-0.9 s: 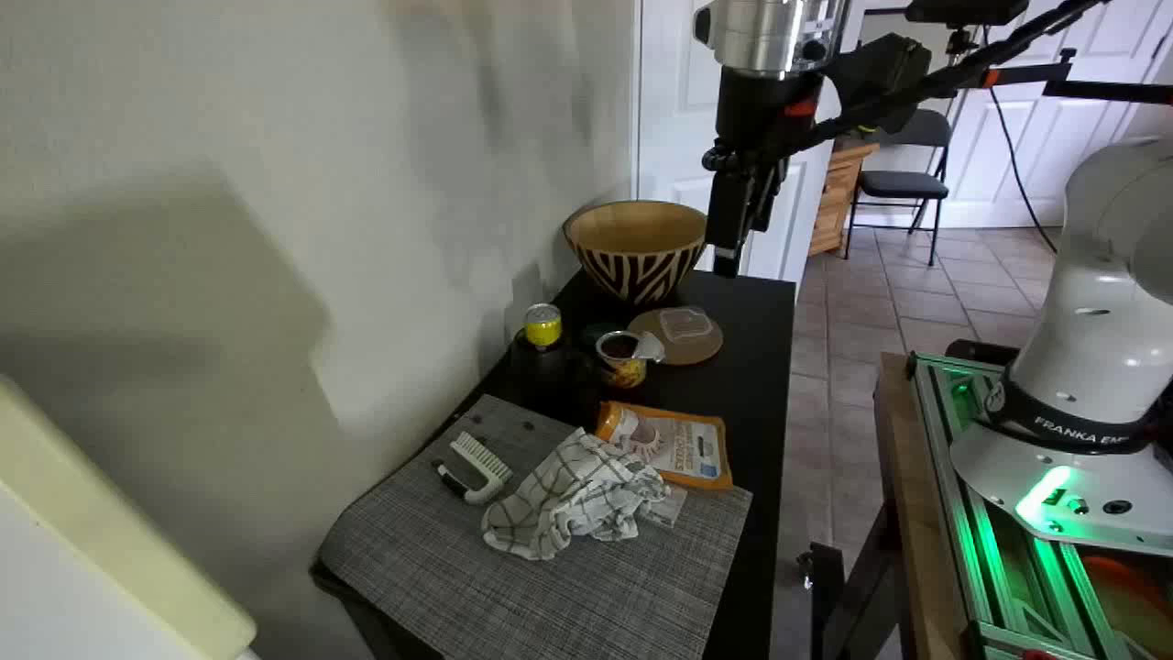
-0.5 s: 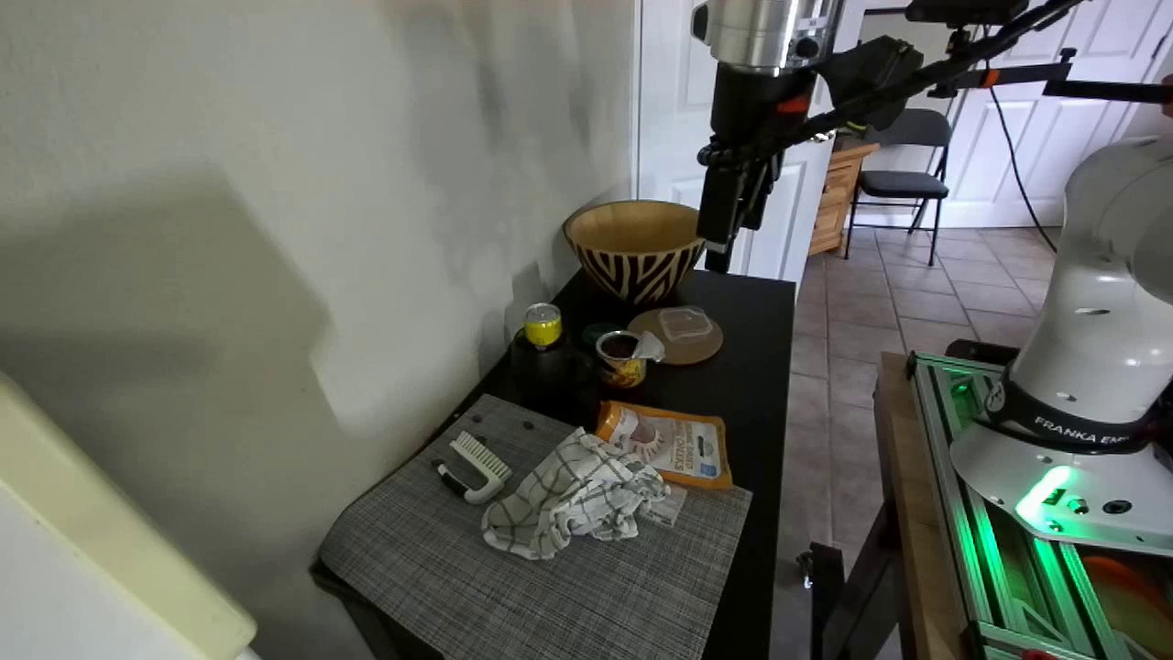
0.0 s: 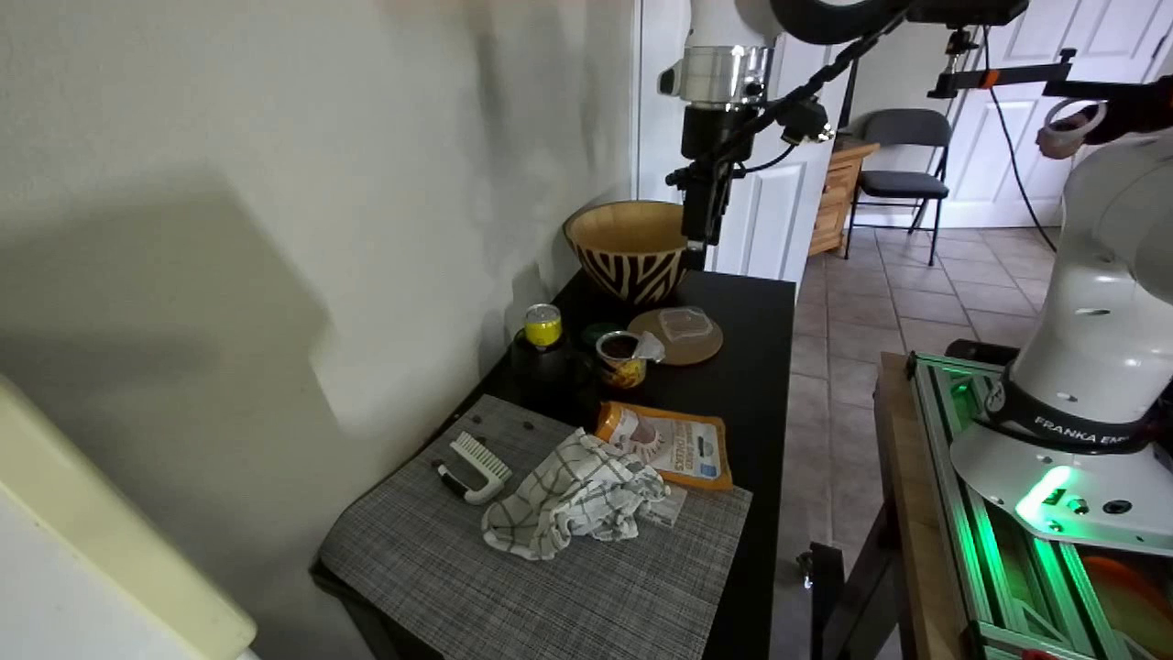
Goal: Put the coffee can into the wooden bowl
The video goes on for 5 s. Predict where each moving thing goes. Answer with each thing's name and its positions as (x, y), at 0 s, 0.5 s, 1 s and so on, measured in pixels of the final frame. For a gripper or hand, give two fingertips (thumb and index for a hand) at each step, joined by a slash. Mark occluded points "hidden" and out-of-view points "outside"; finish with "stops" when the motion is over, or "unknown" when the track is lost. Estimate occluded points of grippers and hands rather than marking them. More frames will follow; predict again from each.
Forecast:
human hand: (1052, 127)/(1041, 139) (1140, 44)/(1132, 59) (1126, 72)/(1117, 87) (1104, 108)/(1094, 124) (1088, 130)/(1077, 146) (1085, 116)/(1075, 131) (1083, 101)/(1073, 116) (1077, 96)/(1068, 111) (1074, 104)/(1067, 118) (1076, 110)/(1070, 123) outside
gripper: (708, 245)/(695, 269) (702, 249)/(688, 270) (683, 255)/(672, 276) (657, 273)/(648, 296) (649, 290)/(649, 317) (650, 292)/(660, 322) (606, 291)/(622, 321) (591, 312)/(615, 336) (588, 316)/(613, 336) (586, 331)/(609, 348) (587, 341)/(602, 352)

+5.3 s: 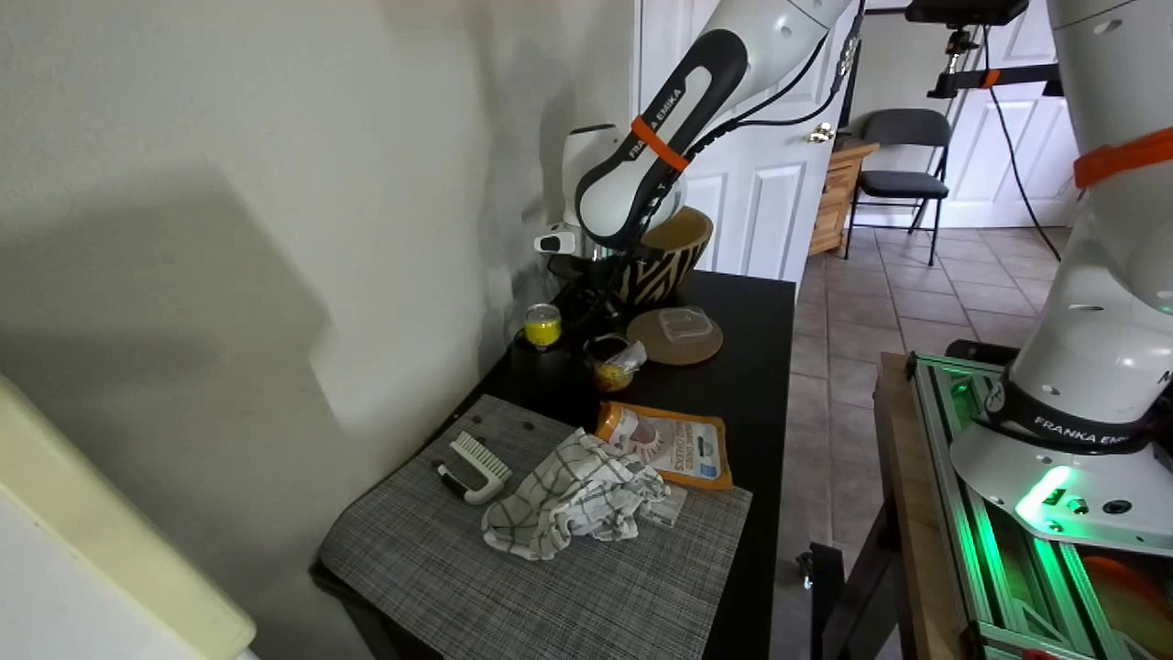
yellow coffee can: (612, 363) (617, 369) (635, 336) (666, 261) (680, 211) (671, 200) (663, 188) (644, 211) hidden hidden hidden
human hand: outside outside outside outside (1146, 40)/(1131, 53) (1086, 78)/(1072, 93) (1027, 116)/(1014, 132) (1020, 138)/(1009, 155) outside outside outside
gripper: (589, 346)/(596, 351) (598, 354)/(601, 356) (614, 321)/(618, 324) (651, 235)/(655, 238) (670, 192)/(672, 194) (678, 172)/(678, 174) (676, 168)/(674, 169) (658, 200)/(655, 201) (652, 224)/(649, 226) (646, 238)/(644, 240) (642, 245)/(639, 248)

